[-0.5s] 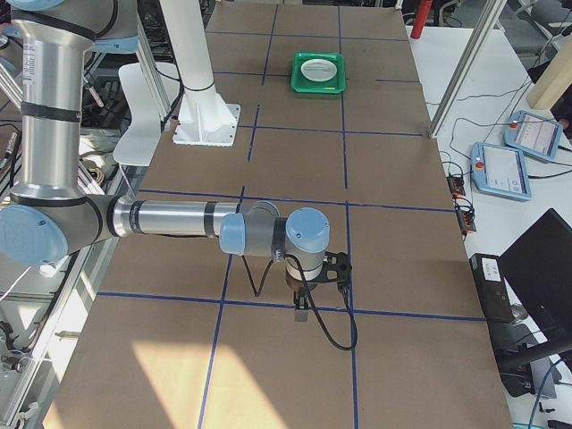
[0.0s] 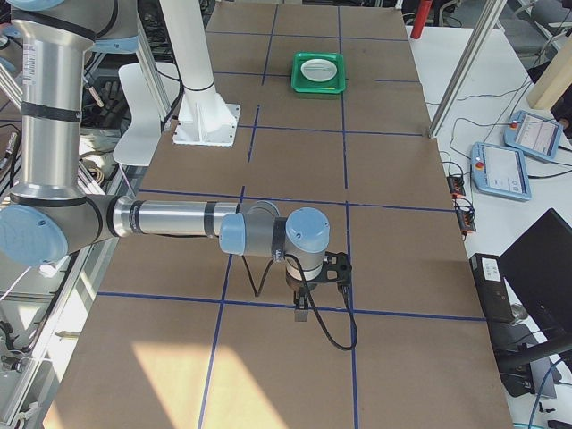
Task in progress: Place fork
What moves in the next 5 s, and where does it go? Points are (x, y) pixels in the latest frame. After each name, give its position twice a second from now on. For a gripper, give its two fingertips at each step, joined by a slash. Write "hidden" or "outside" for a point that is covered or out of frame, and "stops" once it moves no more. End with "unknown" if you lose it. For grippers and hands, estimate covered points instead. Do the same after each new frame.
right gripper: outside outside outside (323, 55)/(323, 53) (320, 61)/(320, 58) (317, 67)/(317, 64) (315, 72)/(315, 68) stops

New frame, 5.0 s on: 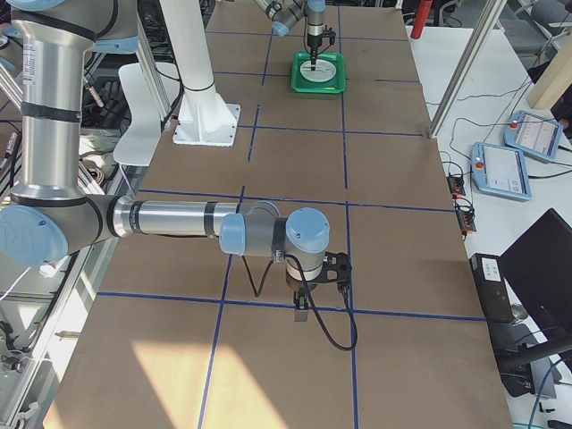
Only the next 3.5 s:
pale plastic fork: (317, 68) (318, 62) (319, 57) (318, 52) (317, 47) hidden hidden hidden
right gripper: (313, 70)/(313, 68) (314, 64)/(314, 62) (315, 59)/(315, 57) (315, 53)/(315, 52) (314, 49)/(314, 47) outside outside outside

